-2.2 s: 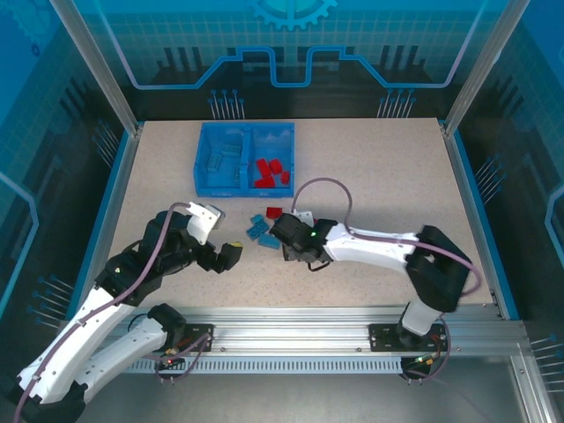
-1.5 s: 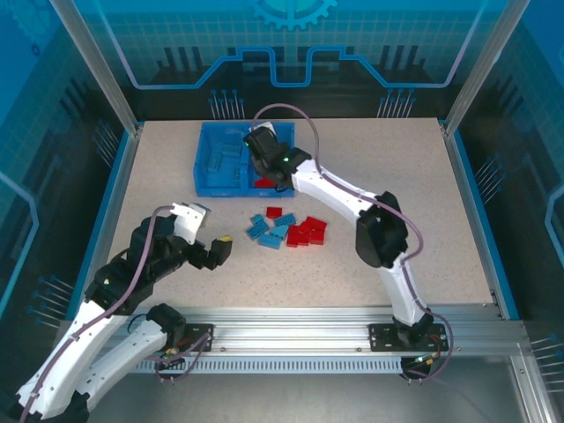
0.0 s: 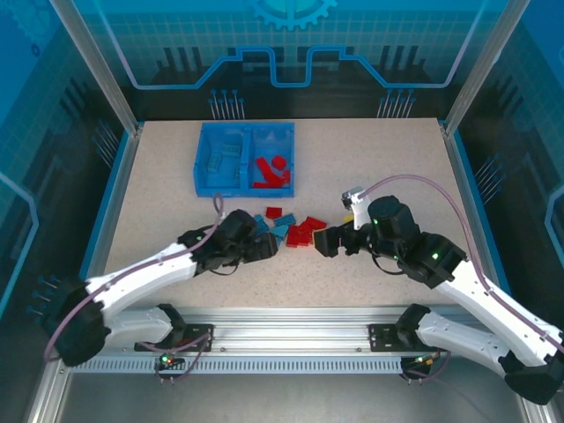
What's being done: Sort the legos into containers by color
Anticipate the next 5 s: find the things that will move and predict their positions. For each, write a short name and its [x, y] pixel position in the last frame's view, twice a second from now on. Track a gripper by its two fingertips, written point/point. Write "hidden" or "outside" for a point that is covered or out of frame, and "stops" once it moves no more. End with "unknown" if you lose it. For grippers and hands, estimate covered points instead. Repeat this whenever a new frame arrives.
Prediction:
blue rectangular lego brick: [270, 241] hidden hidden hidden [278, 228] hidden hidden hidden hidden hidden [216, 174]
robot's left gripper: [241, 253]/[271, 246] [251, 250]/[281, 249] [254, 245]/[280, 248] [259, 239]/[280, 246] [256, 232]/[275, 236] [204, 168]/[222, 159] [213, 166]/[231, 153] [218, 161]/[242, 150] [231, 212]/[257, 234] [237, 226]/[258, 254] [235, 226]/[256, 254]
robot's right gripper: [316, 232]/[343, 220] [317, 235]/[345, 224] [317, 233]/[346, 223] [317, 234]/[346, 225] [311, 243]/[338, 234] [310, 241]/[337, 233] [309, 240]/[337, 233] [309, 232]/[339, 228] [308, 239]/[331, 237] [310, 235]/[328, 235] [314, 233]/[326, 234]

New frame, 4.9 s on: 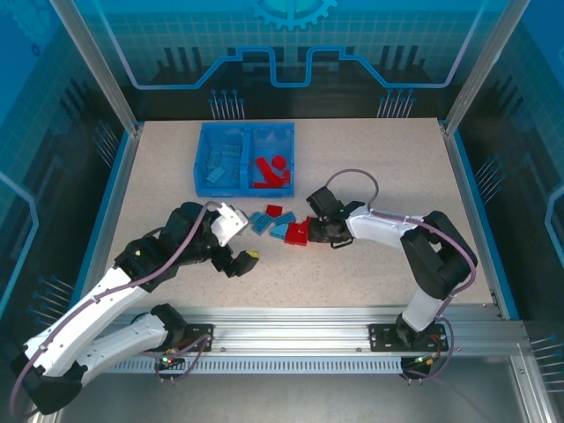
robot's left gripper: [235, 226]/[256, 254] [232, 224]/[254, 252] [201, 205]/[233, 225] [195, 204]/[229, 220] [200, 205]/[233, 221] [231, 221]/[260, 229] [241, 231]/[262, 237] [253, 227]/[265, 231] [256, 225]/[265, 228] [214, 161]/[224, 160] [218, 163]/[230, 160]
robot's right gripper: [314, 234]/[327, 234] [317, 228]/[330, 228] [257, 170]/[269, 166] [253, 168]/[270, 163] [268, 172]/[289, 166] [306, 254]/[328, 239] [316, 262]/[337, 248] [315, 262]/[337, 248] [313, 257]/[336, 245] [313, 254]/[337, 243] [316, 250]/[340, 238]

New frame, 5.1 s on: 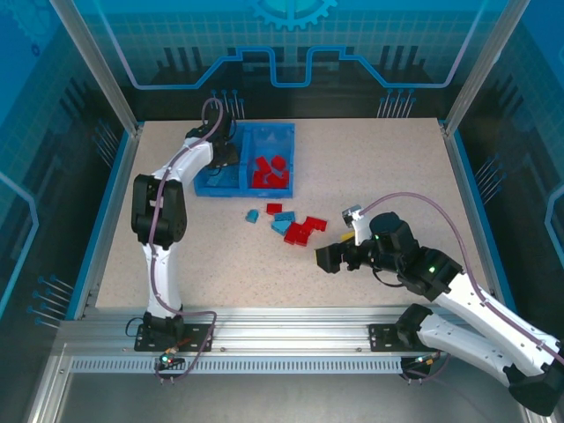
red rectangular lego brick: [316, 223] [316, 223] hidden hidden [309, 200] [287, 172] [270, 148] [277, 154] stops
robot's left gripper: [217, 163]/[230, 160] [221, 160]/[236, 158] [228, 228]/[249, 256] [229, 233]/[249, 261] [228, 231]/[248, 260] [218, 226]/[241, 253] [212, 223]/[238, 249] [211, 224]/[237, 249] [211, 216]/[244, 221] [225, 231]/[251, 213] [242, 226]/[264, 209]
robot's right gripper: [317, 250]/[341, 238] [315, 240]/[343, 230] [317, 232]/[340, 218] [313, 224]/[324, 216] [314, 223]/[319, 220] [275, 174]/[281, 171] [266, 139]/[271, 136] [269, 143]/[279, 136] [279, 155]/[297, 142] [304, 269]/[326, 246] [319, 268]/[344, 249]

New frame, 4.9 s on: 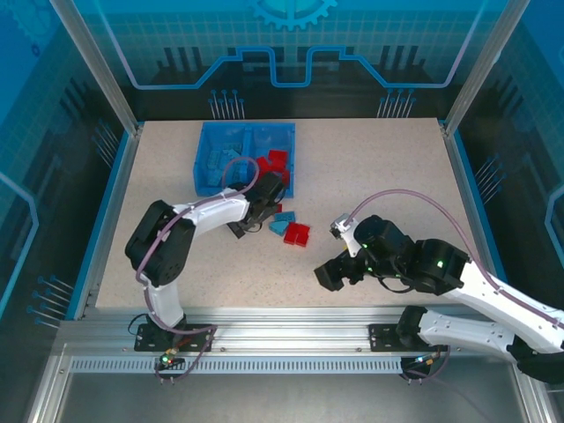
red rectangular lego brick: [292, 234] [292, 234] [292, 234] [292, 234] [292, 234] [292, 234] [292, 234] [289, 233] [284, 232] stops
robot's left gripper: [240, 227]/[264, 209] [243, 220]/[255, 209] [246, 219]/[254, 213] [216, 167]/[225, 161] [219, 151]/[227, 146] [214, 158]/[228, 150] [219, 171]/[245, 171] [231, 221]/[252, 248] [230, 220]/[252, 247] stops
robot's right gripper: [319, 269]/[344, 249] [316, 268]/[343, 250] [305, 267]/[333, 250] [310, 245]/[341, 233] [312, 244]/[344, 235] [311, 244]/[343, 235] [298, 240]/[329, 234] [295, 238]/[314, 235] [289, 239]/[302, 237] [290, 247]/[306, 242] [293, 241]/[302, 237]

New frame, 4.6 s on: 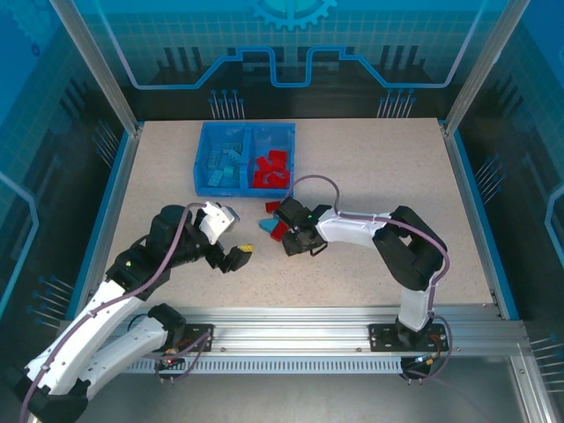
robot's left gripper: [229, 219]/[251, 246] [222, 215]/[246, 242] [204, 209]/[234, 232] [197, 204]/[229, 225] [198, 204]/[230, 222] [223, 215]/[253, 211] [249, 233]/[276, 220] [254, 231]/[274, 223] [247, 238]/[258, 233] [226, 189]/[239, 184] [213, 145]/[223, 139]
robot's right gripper: [292, 247]/[306, 242] [291, 232]/[300, 228] [273, 150]/[283, 147] [264, 146]/[277, 140] [276, 147]/[296, 137] [313, 236]/[339, 221] [317, 242]/[344, 231] [319, 242]/[346, 232] [317, 243]/[344, 233] [308, 246]/[333, 234] [309, 244]/[335, 233]

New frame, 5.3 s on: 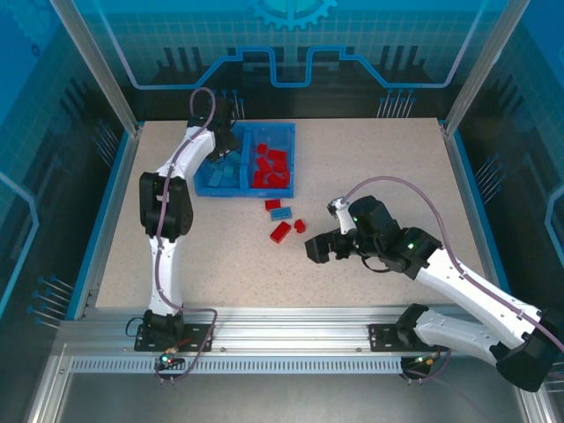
red rectangular lego brick: [280, 232] [280, 232] [280, 232] [260, 237] [256, 238] stops
small red lego piece: [300, 226] [300, 226] hidden hidden hidden hidden hidden hidden [286, 153] stops
robot's left gripper: [214, 155]/[227, 148] [206, 149]/[222, 137] [230, 190]/[255, 209] [240, 219]/[258, 248] [235, 217]/[254, 247] [212, 205]/[240, 228] [209, 204]/[238, 224] [200, 201]/[232, 214] [204, 223]/[229, 203] [244, 254]/[262, 230] [254, 247]/[265, 236]
robot's right gripper: [308, 245]/[334, 234] [308, 240]/[336, 232] [294, 229]/[317, 223] [295, 227]/[304, 224] [291, 205]/[298, 203] [270, 139]/[278, 136] [275, 141]/[286, 135] [273, 137]/[292, 128] [287, 232]/[309, 210] [284, 254]/[306, 233] [289, 253]/[313, 232]

